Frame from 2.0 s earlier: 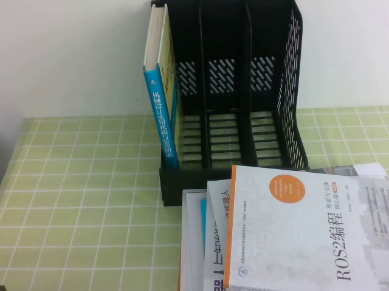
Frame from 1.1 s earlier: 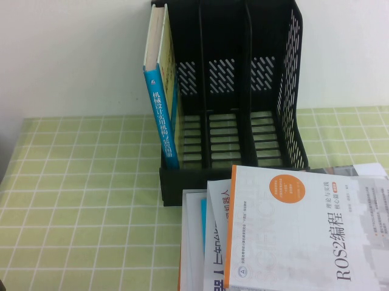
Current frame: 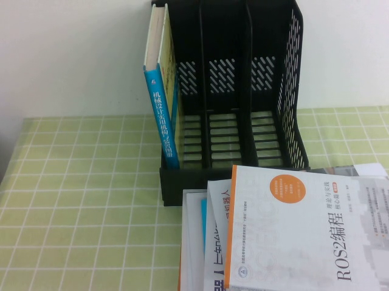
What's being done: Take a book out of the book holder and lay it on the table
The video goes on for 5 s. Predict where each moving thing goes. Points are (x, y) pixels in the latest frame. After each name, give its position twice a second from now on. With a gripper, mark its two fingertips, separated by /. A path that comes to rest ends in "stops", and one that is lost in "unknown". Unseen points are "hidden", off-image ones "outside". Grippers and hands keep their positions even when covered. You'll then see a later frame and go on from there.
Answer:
yellow and blue hardcover book: (163, 87) (163, 87) (163, 87) (163, 87) (163, 87) (164, 86) (168, 85) (172, 85) (176, 84) (208, 58) (175, 97)
robot's left gripper: outside outside outside (31, 143)/(31, 142) (86, 99)/(86, 99) (140, 96)/(140, 96) (171, 92)/(171, 92) (182, 98)/(182, 98) (176, 105)/(176, 105) (156, 59)/(156, 59) (43, 33)/(43, 33)
robot's right gripper: outside outside outside outside (285, 160)/(285, 160) (166, 115)/(184, 104) (156, 103)/(177, 92) (163, 98)/(185, 89) (158, 84)/(176, 76) outside outside

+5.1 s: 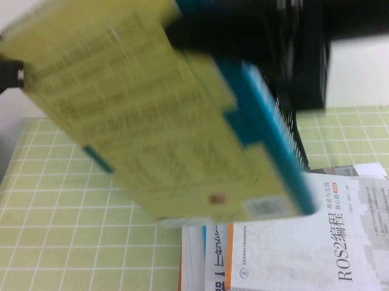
yellow and blue hardcover book: (164, 109) (337, 30) (316, 134) (312, 187) (319, 205) stops
white and orange ROS2 book: (312, 231) (323, 228) stops
robot's left gripper: (46, 54)/(46, 54) (53, 75)/(53, 75) (60, 96)/(60, 96) (64, 97)/(64, 97) (66, 120)/(66, 120) (45, 250)/(45, 250) (36, 290)/(36, 290) outside outside outside outside
robot's right gripper: (177, 29)/(185, 8) (354, 3)/outside (345, 130)/(349, 109) (291, 253)/(296, 227) outside (300, 138)/(300, 137) (325, 236)/(325, 236) (334, 252)/(334, 252) (324, 263)/(324, 263) (315, 270)/(315, 270) (338, 252)/(338, 252)

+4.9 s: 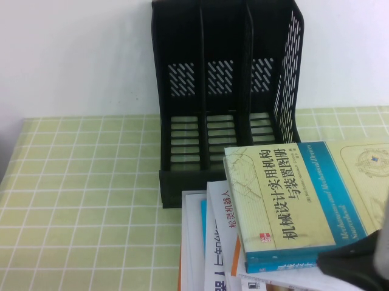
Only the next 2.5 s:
robot's right gripper: (321, 267)/(321, 267) outside outside outside outside outside

